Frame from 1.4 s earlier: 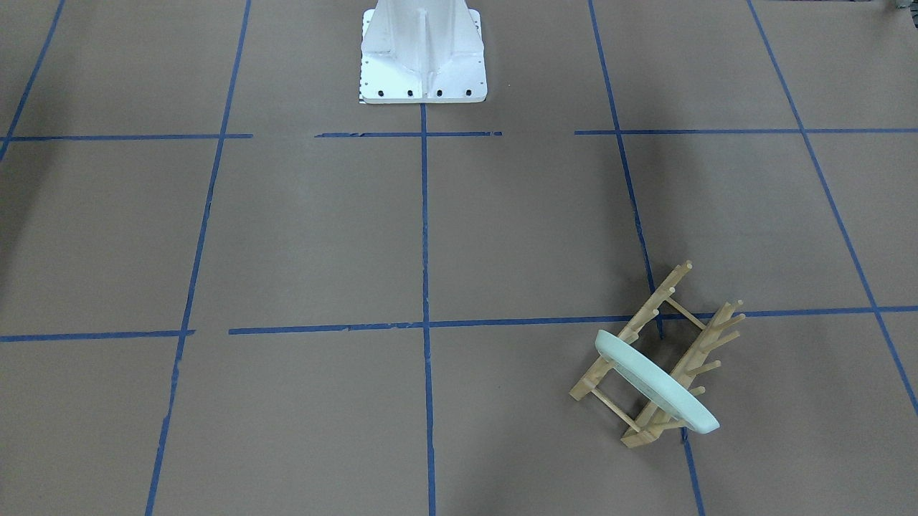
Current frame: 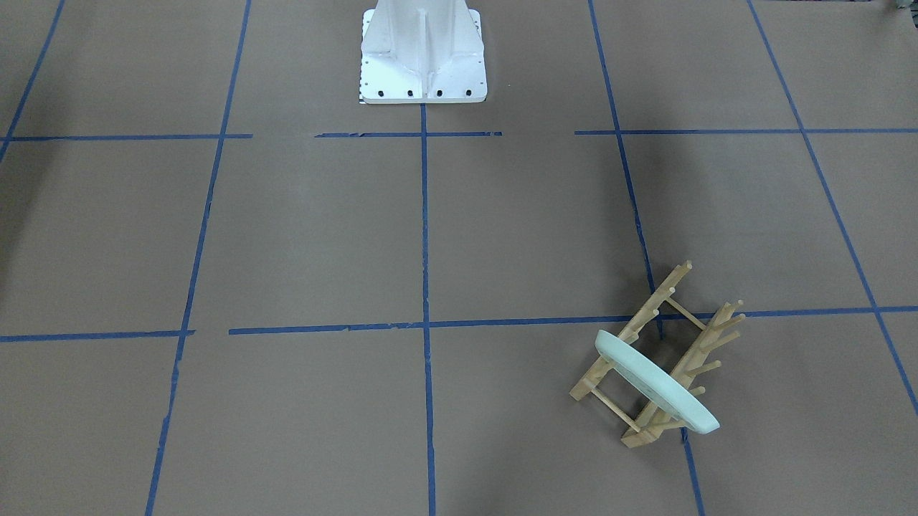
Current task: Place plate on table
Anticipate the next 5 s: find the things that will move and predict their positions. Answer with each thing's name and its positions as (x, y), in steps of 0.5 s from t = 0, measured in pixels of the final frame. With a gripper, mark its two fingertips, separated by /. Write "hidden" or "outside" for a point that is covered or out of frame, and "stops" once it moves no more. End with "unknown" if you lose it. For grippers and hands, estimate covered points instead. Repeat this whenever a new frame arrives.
light green plate: (656, 381) (656, 381) (656, 381) (656, 381) (656, 381) (656, 381) (656, 381) (657, 380) (651, 371) (604, 313) (556, 254)
robot's left gripper: outside outside/(891, 250) (801, 290)/(790, 302) (726, 327)/(728, 341) (699, 359)/(700, 376) (686, 375)/(686, 392) (681, 387)/(681, 402) (675, 398)/(675, 398) (674, 368)/(674, 369) (628, 288)/(628, 289) (517, 247)/(517, 248)

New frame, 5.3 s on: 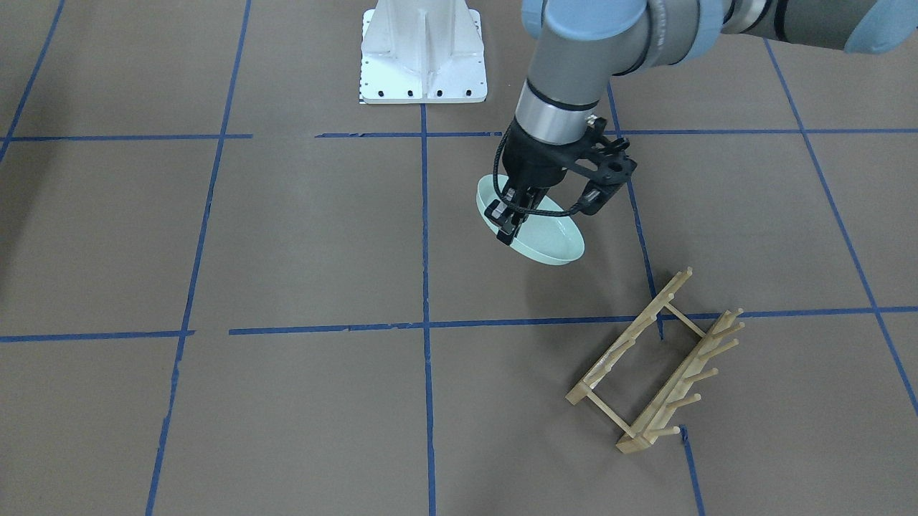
light green plate: (529, 221) (524, 207) (521, 198) stops
robot's left gripper: (500, 234)/(499, 235) (489, 229)/(488, 230) (499, 222)/(482, 236) (597, 256)/(547, 284) (848, 282)/(781, 294) outside outside outside outside outside outside

